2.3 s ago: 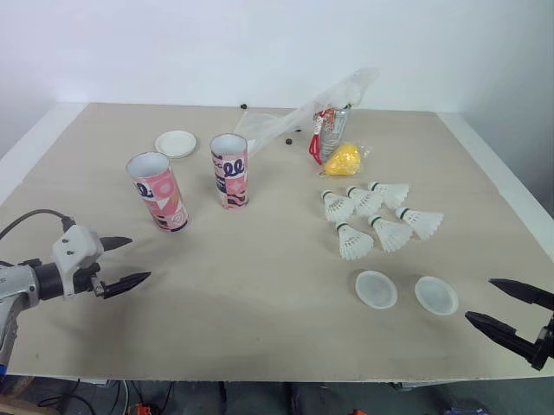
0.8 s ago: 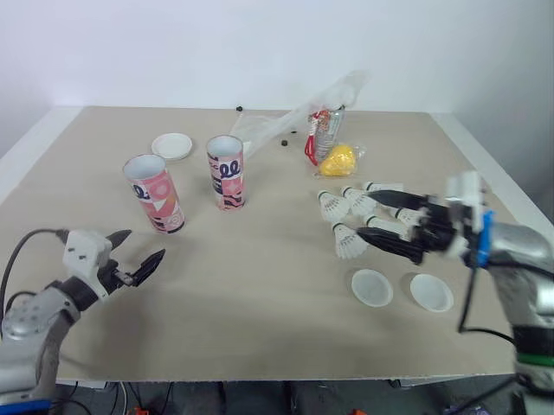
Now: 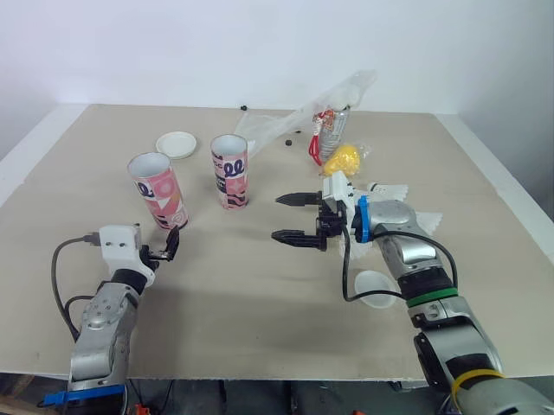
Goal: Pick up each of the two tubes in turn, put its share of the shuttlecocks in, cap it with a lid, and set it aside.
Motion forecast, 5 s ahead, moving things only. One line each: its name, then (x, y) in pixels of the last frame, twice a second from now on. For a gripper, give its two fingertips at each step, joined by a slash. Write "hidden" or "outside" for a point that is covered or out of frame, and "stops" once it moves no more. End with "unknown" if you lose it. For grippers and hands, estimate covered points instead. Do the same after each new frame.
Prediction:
pink patterned tube: (160, 194) (158, 194) (158, 194) (159, 192) (160, 190) (183, 205) (227, 229) (270, 237) stops
left gripper: (138, 225)/(177, 226) (144, 218)/(184, 220) (149, 208)/(189, 210) (152, 206)/(190, 209) (155, 204)/(192, 208) (177, 216)/(206, 231) (218, 236)/(231, 266) (254, 245)/(257, 277) (258, 246)/(261, 277) stops
right gripper: (271, 235)/(275, 200) (264, 233)/(269, 198) (261, 228)/(267, 193) (260, 229)/(266, 193) (260, 229)/(266, 194) (275, 236)/(288, 201) (304, 246)/(330, 217) (325, 251)/(364, 239) (318, 250)/(360, 244) (319, 246)/(362, 239) (330, 244)/(359, 239)

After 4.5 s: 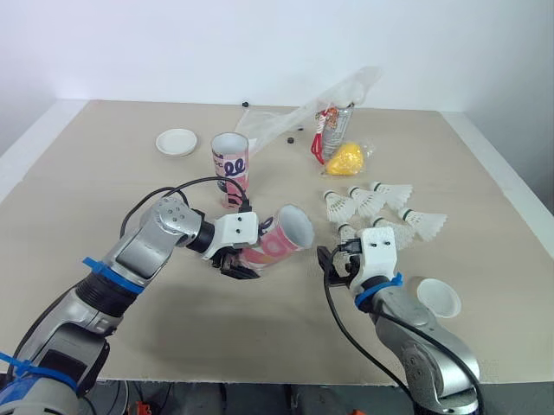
white shuttlecock: (355, 243) (355, 241) (354, 240) (344, 228) (331, 214) (308, 214) (279, 232) (274, 235) stops
white shuttlecock: (339, 207) (339, 206) (338, 206) (340, 206) (342, 206) (344, 207) (342, 206) (341, 206) (340, 206) (343, 196) (346, 184)
right gripper: (319, 246)/(362, 239) (330, 244)/(359, 239) (342, 242)/(356, 239) (339, 235)/(351, 229) (332, 228)/(345, 217) (332, 213)/(349, 184) (334, 208)/(364, 183) (316, 212)/(357, 206) (308, 204)/(351, 202) (318, 199)/(351, 196) (332, 195)/(352, 190)

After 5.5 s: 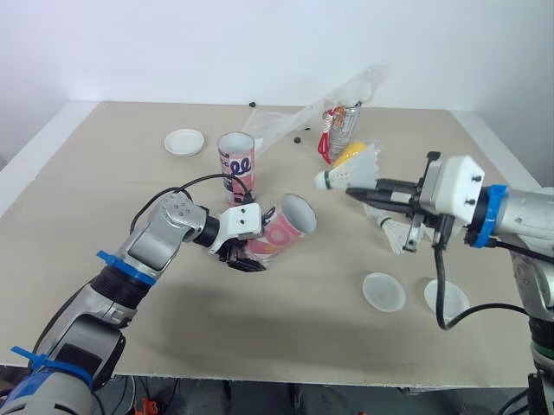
pink patterned tube: (279, 229) (281, 228) (286, 230) (289, 232) (290, 233) (290, 233) (289, 233) (290, 233) (293, 232) (296, 231) (298, 232)
white shuttlecock: (350, 172) (317, 201) (302, 218) (294, 229) (294, 229) (294, 230) (294, 230) (293, 230) hidden hidden hidden
white shuttlecock: (398, 235) hidden hidden (406, 237) (404, 236) (402, 235) (402, 235) (389, 233) (358, 229) (326, 226) (308, 225)
left gripper: (263, 238)/(267, 269) (265, 237)/(268, 268) (270, 239)/(273, 270) (273, 240)/(276, 271) (273, 241)/(276, 272) (273, 242)/(276, 273) (273, 242)/(276, 273) (274, 242)/(277, 273) (277, 241)/(280, 272) stops
right gripper: (345, 191)/(353, 184) (317, 220)/(333, 208) (370, 229)/(400, 215) (397, 233)/(433, 222) (382, 231)/(416, 230) (376, 228)/(404, 232) (382, 227)/(399, 227) (378, 227)/(386, 220) (359, 231)/(362, 211) (340, 235)/(337, 202) (336, 227)/(334, 186)

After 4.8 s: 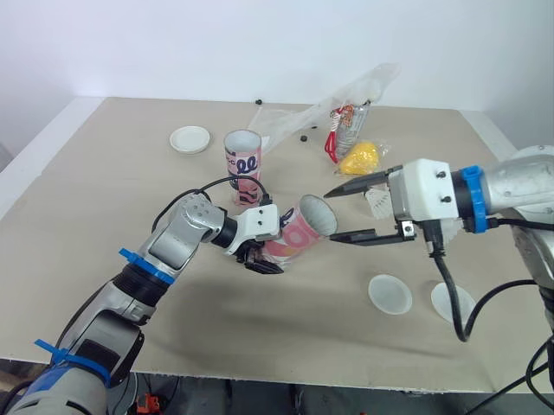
pink patterned tube: (298, 231) (298, 233) (301, 232) (297, 233) (301, 232) (306, 231) (310, 236) (316, 243) stops
white shuttlecock: (307, 224) (308, 226) (310, 226) hidden hidden (309, 219) (313, 225) (319, 235) stops
translucent white lid: (390, 295) (388, 293) (390, 295) (386, 292) (389, 294) (393, 296) (394, 296) (393, 294) (394, 293) (392, 291) (371, 265)
left gripper: (281, 240)/(285, 271) (280, 239)/(283, 271) (281, 239)/(285, 271) (280, 238)/(283, 269) (294, 239)/(299, 269) (308, 240)/(315, 269) (316, 244)/(323, 273) (320, 250)/(326, 280) stops
right gripper: (328, 238)/(323, 196) (349, 212)/(351, 171) (312, 226)/(309, 221) (294, 232)/(292, 227) (328, 232)/(327, 228) (362, 233)/(363, 230) (379, 250)/(383, 238) (385, 277)/(393, 251) (385, 286)/(392, 263) (385, 276)/(387, 271) (361, 248)/(362, 243)

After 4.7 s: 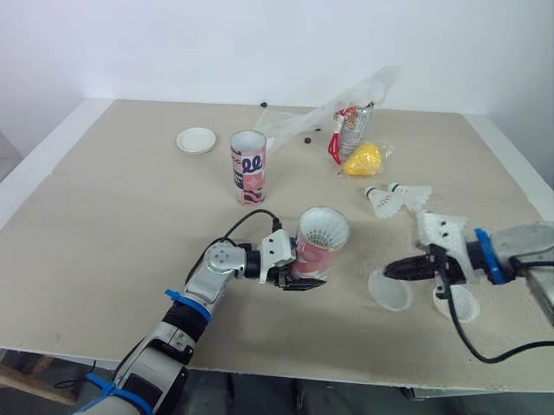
translucent white lid: (390, 290) (358, 249) (335, 223) (327, 221) stops
left gripper: (321, 252)/(327, 282) (321, 252)/(327, 282) (320, 252)/(326, 282) (319, 252)/(325, 282) (319, 251)/(325, 282) (319, 251)/(325, 281) (319, 251)/(325, 281) (319, 251)/(325, 281) (320, 250)/(326, 280) (316, 249)/(321, 282) (309, 247)/(311, 286)
right gripper: (383, 274)/(385, 269) (347, 231)/(347, 226) (321, 206)/(321, 200) (313, 206)/(313, 200) (314, 210)/(314, 204) (315, 213)/(315, 208) (313, 223)/(314, 218) (311, 232)/(312, 227) (328, 213)/(330, 209) (338, 229)/(342, 215) (336, 276)/(342, 247)

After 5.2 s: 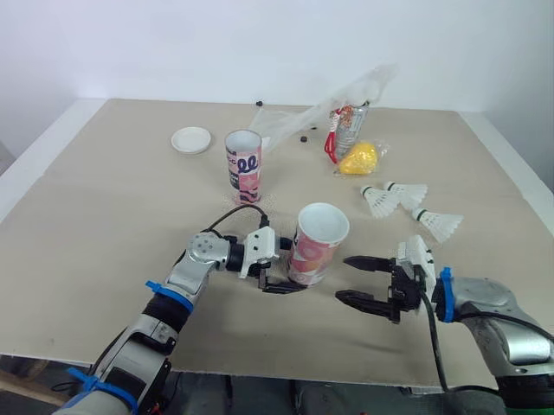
pink patterned tube: (315, 246) (313, 246) (312, 245) (310, 245) (301, 243) (294, 243) (291, 243) (296, 246) (414, 216) (516, 225) (528, 233)
translucent white lid: (324, 223) (321, 223) (319, 222) (317, 222) (308, 220) (299, 220) (296, 220) (303, 224) (443, 193) (541, 198) (552, 206)
left gripper: (306, 246)/(307, 287) (298, 247)/(299, 287) (289, 247)/(291, 287) (280, 247)/(283, 287) (279, 247)/(282, 287) (274, 248)/(278, 289) (269, 250)/(274, 289) (270, 248)/(273, 287) (281, 250)/(285, 292) (292, 250)/(297, 293) (293, 249)/(299, 293)
right gripper: (335, 295)/(343, 260) (322, 292)/(332, 257) (309, 288)/(321, 254) (296, 285)/(310, 252) (285, 282)/(300, 250) (275, 281)/(290, 248) (270, 280)/(286, 250) (274, 281)/(290, 254) (361, 246)/(389, 227) (464, 243)/(495, 234) (475, 249)/(508, 241)

